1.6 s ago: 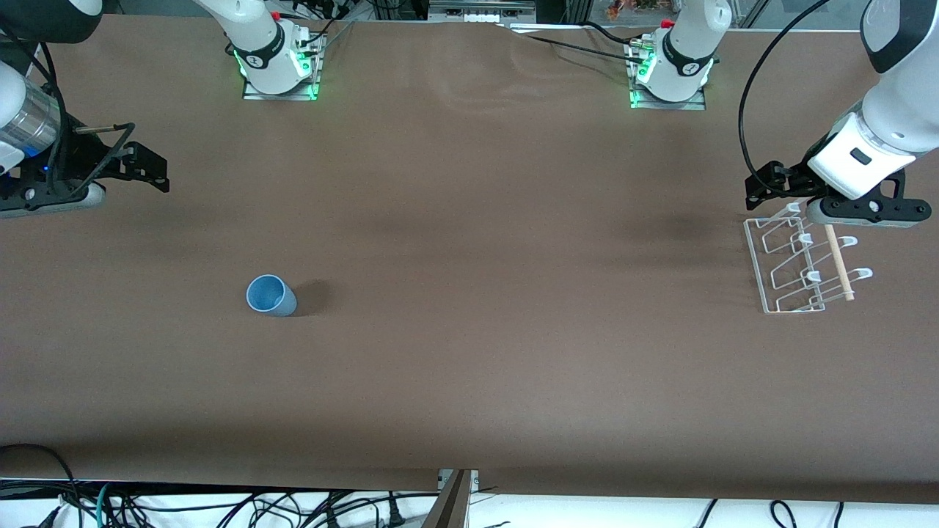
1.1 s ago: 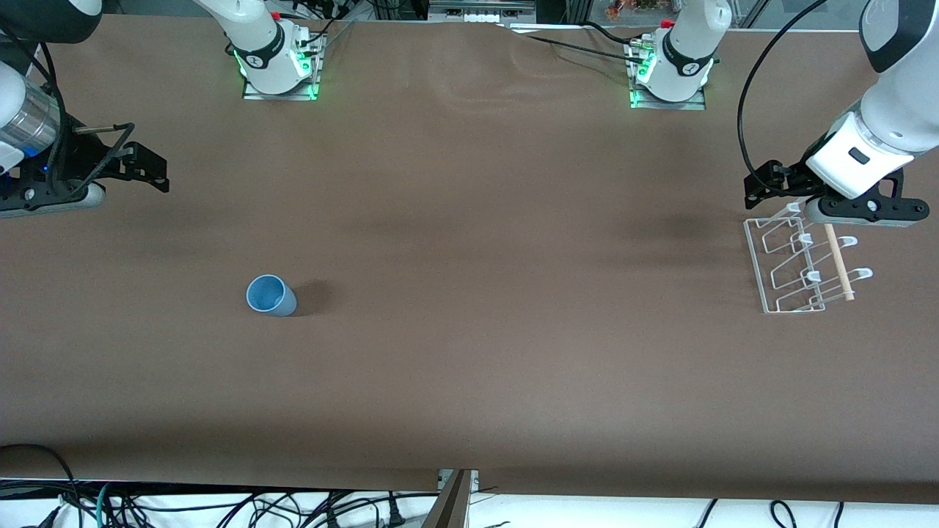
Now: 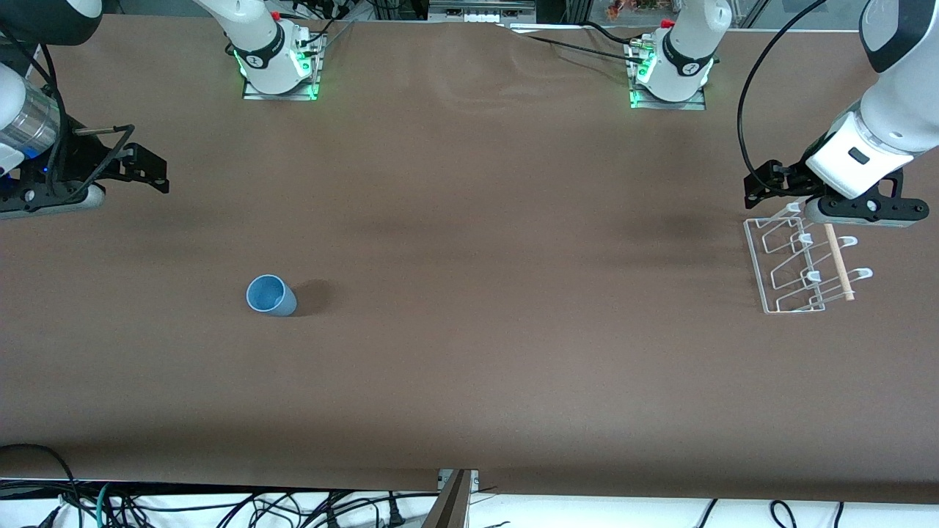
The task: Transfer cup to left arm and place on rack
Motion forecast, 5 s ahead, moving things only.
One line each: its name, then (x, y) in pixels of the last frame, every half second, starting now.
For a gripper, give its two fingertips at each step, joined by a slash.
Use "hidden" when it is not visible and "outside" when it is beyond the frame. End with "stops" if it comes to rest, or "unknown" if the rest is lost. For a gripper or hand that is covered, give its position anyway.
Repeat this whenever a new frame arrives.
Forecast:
blue plastic cup: (271, 295) (271, 295) (271, 295) (271, 295) (271, 295) (271, 295) (271, 294) (277, 287) (353, 267) (428, 248) (496, 230)
robot's left gripper: (747, 204)/(802, 207) (747, 204)/(802, 207) (747, 203)/(802, 207) (747, 203)/(803, 207) (747, 203)/(803, 207) (748, 204)/(803, 207) (748, 204)/(804, 207) (749, 204)/(805, 207) (749, 203)/(804, 207) (719, 199)/(773, 207) (669, 184)/(712, 211)
robot's right gripper: (106, 195)/(164, 188) (111, 199)/(168, 192) (160, 244)/(209, 237) (203, 272)/(245, 264) (213, 286)/(254, 278) (220, 294)/(260, 285) (238, 295)/(264, 289) (251, 293)/(254, 293) (293, 276)/(296, 276) (385, 243)/(388, 244) (492, 223)/(494, 224)

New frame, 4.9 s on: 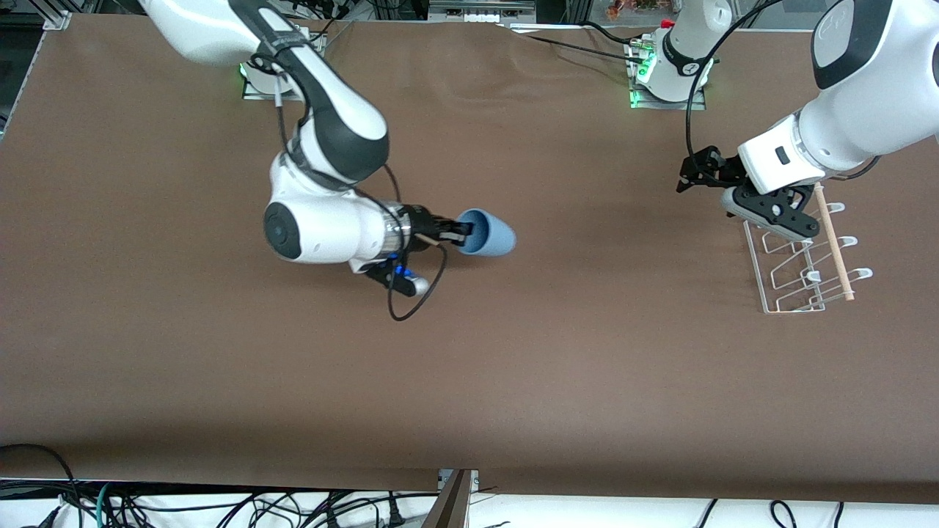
blue plastic cup: (486, 233) (530, 218) (574, 203) (582, 202) (584, 202) (586, 201) (589, 202) (603, 205) (639, 215) (711, 222) (797, 219)
robot's left gripper: (680, 188)/(726, 210) (643, 175)/(672, 217) (630, 173)/(640, 224) (599, 180)/(602, 232) (593, 189)/(591, 238) (580, 191)/(577, 230) (584, 194)/(582, 233) (599, 192)/(597, 231) (636, 200)/(637, 238) (727, 212)/(736, 249) (795, 204)/(814, 238)
robot's right gripper: (467, 228)/(469, 228) (549, 202)/(551, 203) (563, 194)/(566, 195) (567, 193)/(570, 193) (567, 195)/(569, 196) (569, 195)/(571, 196) (559, 196)/(576, 203) (492, 203)/(524, 223) (328, 208)/(354, 226) (182, 209)/(211, 226) (153, 217)/(191, 229)

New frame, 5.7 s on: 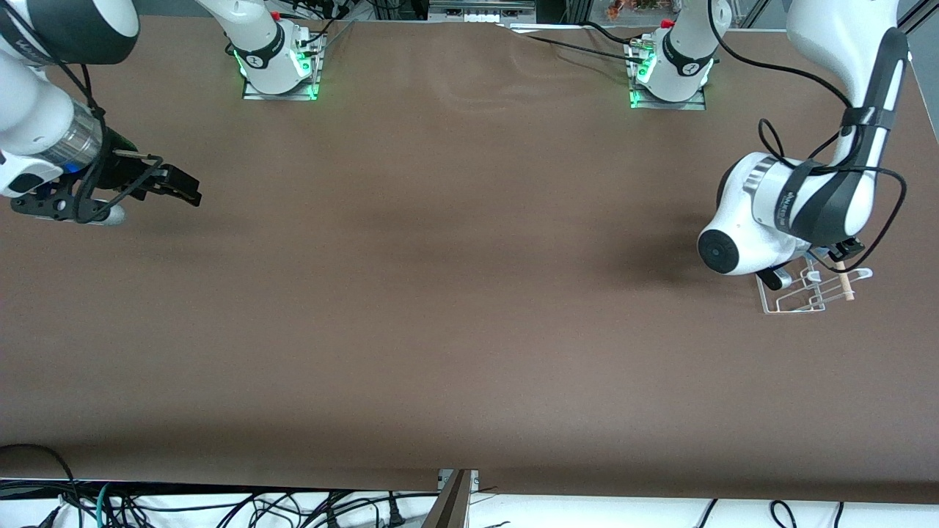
blue plastic cup: hidden (836, 204) (830, 196) (823, 188) (806, 200) (787, 216) (779, 222) stops
robot's left gripper: (826, 207)/(854, 233) (825, 192)/(851, 217) (827, 176)/(851, 202) (819, 174)/(839, 201) (813, 182)/(830, 209) (793, 187)/(810, 219) (799, 183)/(820, 215) (770, 173)/(816, 194) (725, 188)/(780, 198) (750, 211)/(809, 216) (742, 216)/(798, 220)
robot's right gripper: (146, 196)/(196, 201) (129, 194)/(181, 192) (110, 196)/(164, 196) (114, 199)/(168, 198) (120, 198)/(174, 195) (128, 198)/(183, 193) stops

